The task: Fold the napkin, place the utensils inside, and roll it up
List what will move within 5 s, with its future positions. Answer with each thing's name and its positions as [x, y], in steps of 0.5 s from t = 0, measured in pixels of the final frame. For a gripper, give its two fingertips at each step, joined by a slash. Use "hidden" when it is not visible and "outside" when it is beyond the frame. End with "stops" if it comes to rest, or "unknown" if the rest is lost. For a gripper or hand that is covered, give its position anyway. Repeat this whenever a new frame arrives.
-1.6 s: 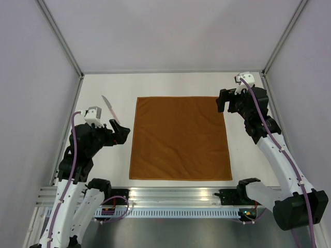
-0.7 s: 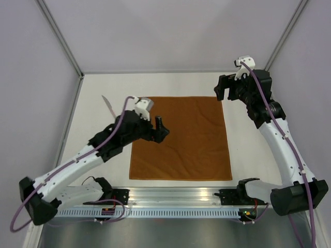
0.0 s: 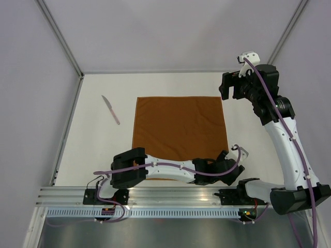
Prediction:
brown cloth napkin: [180, 138] [181, 139] [181, 139] [181, 139] [181, 139] [179, 138] [172, 133] [167, 130] [165, 127] stops
robot's left gripper: [225, 165]/[235, 174] [228, 173]/[234, 179] [231, 177]/[234, 181] [233, 179]/[233, 179] [231, 178]/[231, 178] [226, 161]/[226, 161] [186, 126]/[186, 126] [162, 115]/[162, 115] [153, 107]/[153, 107] [148, 103]/[148, 103] [144, 101]/[144, 101]
robot's right gripper: [221, 87]/[240, 82] [221, 89]/[241, 85] [221, 93]/[240, 88] [220, 93]/[239, 89] [220, 94]/[238, 89] [218, 95]/[236, 90] [213, 102]/[230, 96] [211, 104]/[227, 98] [210, 108]/[225, 102] [209, 110]/[224, 104] [209, 111]/[224, 105]

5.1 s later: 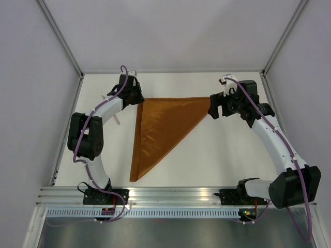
table knife with pink handle: [111, 110] [111, 110] [111, 110] [111, 110] [111, 110] [111, 110] [111, 110] [111, 110] [111, 109] [115, 105] [138, 104]
robot's left gripper: [144, 100]/[144, 100] [143, 97]/[143, 97] [142, 96]/[142, 96] [141, 94]/[141, 94] [140, 96]/[140, 96] [138, 98]/[141, 97] [120, 105]/[126, 103] [110, 114]/[116, 111] [113, 114]/[114, 114] [117, 113]/[117, 113] [132, 102]/[132, 102]
robot's right gripper: [209, 111]/[224, 105] [209, 111]/[224, 105] [209, 111]/[223, 106] [208, 112]/[223, 106] [208, 113]/[223, 107] [208, 113]/[223, 107] [206, 115]/[219, 109] [203, 117]/[216, 111] stops

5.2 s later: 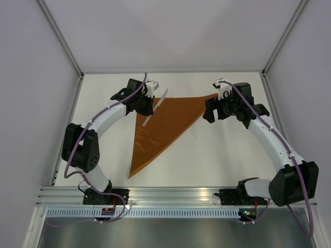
table knife with pink handle: [156, 107] [173, 125] [178, 128] [179, 129] stops
robot's left gripper: [152, 113]/[152, 113] [169, 130]/[169, 130] [174, 132]/[174, 132] [175, 134]/[175, 134] [176, 134]/[176, 134] [175, 133]/[177, 135] [174, 123]/[179, 127] [123, 88]/[133, 86] [104, 92]/[115, 89] [99, 105]/[109, 102] [101, 111]/[111, 108]
robot's right gripper: [204, 116]/[217, 109] [206, 113]/[220, 107] [206, 113]/[220, 107] [205, 114]/[220, 108] [205, 114]/[220, 108] [205, 114]/[220, 108] [205, 114]/[219, 108] [177, 124]/[187, 113] [145, 171]/[147, 157] [134, 181]/[134, 169] [132, 181]/[132, 170]

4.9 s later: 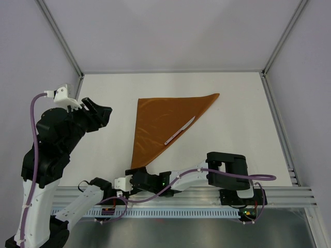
brown cloth napkin: [162, 125] [162, 125] [162, 124] [163, 123] [165, 120] [169, 117] stops
robot's left gripper: [100, 111]/[111, 108] [100, 113]/[111, 110] [102, 114]/[112, 111] [106, 112]/[116, 109] [118, 107]/[127, 104] [129, 107]/[138, 105] [142, 111]/[151, 110] [152, 115]/[160, 114] [154, 116]/[163, 116] stops
robot's right gripper: [132, 181]/[132, 169] [131, 177]/[131, 171] [129, 172]/[129, 171] [132, 154]/[132, 154] [160, 125]/[160, 125] [182, 117]/[182, 117] [189, 118]/[189, 118] [189, 120]/[196, 116] [202, 100]/[211, 97] [212, 103]/[220, 104] [214, 96]/[221, 100]

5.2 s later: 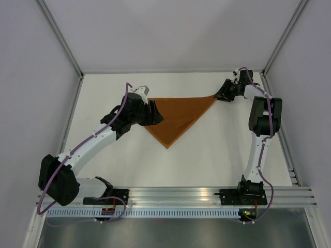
brown cloth napkin: [170, 116] [170, 116] [167, 118] [164, 120] [162, 122] [161, 124] [160, 125] stops
robot's left gripper: [155, 119]/[163, 118] [154, 121]/[162, 120] [151, 117]/[159, 116] [133, 112]/[141, 109] [133, 114]/[140, 112] [133, 115]/[141, 112] [135, 115]/[143, 113] [137, 115]/[145, 112] [134, 106]/[143, 103] [127, 106]/[129, 105] [127, 123]/[127, 123]
robot's right gripper: [215, 96]/[218, 99] [216, 95]/[216, 95] [193, 98]/[193, 98] [173, 123]/[173, 123] [167, 135]/[167, 135] [163, 139]/[163, 139] [158, 144]/[158, 144] [154, 145]/[154, 145] [152, 155]/[152, 148] [161, 139]/[162, 133] [187, 121]/[189, 118]

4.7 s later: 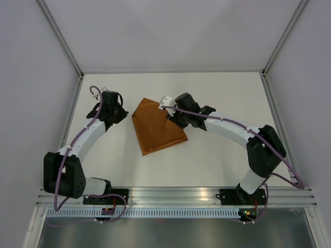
robot's left gripper: [125, 115]/[125, 115] [128, 127]/[128, 127] [133, 121]/[133, 121] [139, 116]/[139, 116] [142, 113]/[145, 111] [127, 92]/[134, 89] [121, 91]/[130, 88] [123, 99]/[132, 96] [128, 100]/[137, 98] [133, 103]/[142, 102] [138, 105]/[146, 104]
robot's right gripper: [176, 123]/[178, 118] [187, 124]/[189, 121] [186, 128]/[188, 125] [186, 134]/[188, 132] [189, 134]/[190, 132] [185, 125]/[191, 117] [171, 145]/[173, 134] [167, 149]/[168, 138] [166, 151]/[166, 142] [166, 150]/[166, 143] [164, 147]/[164, 144]

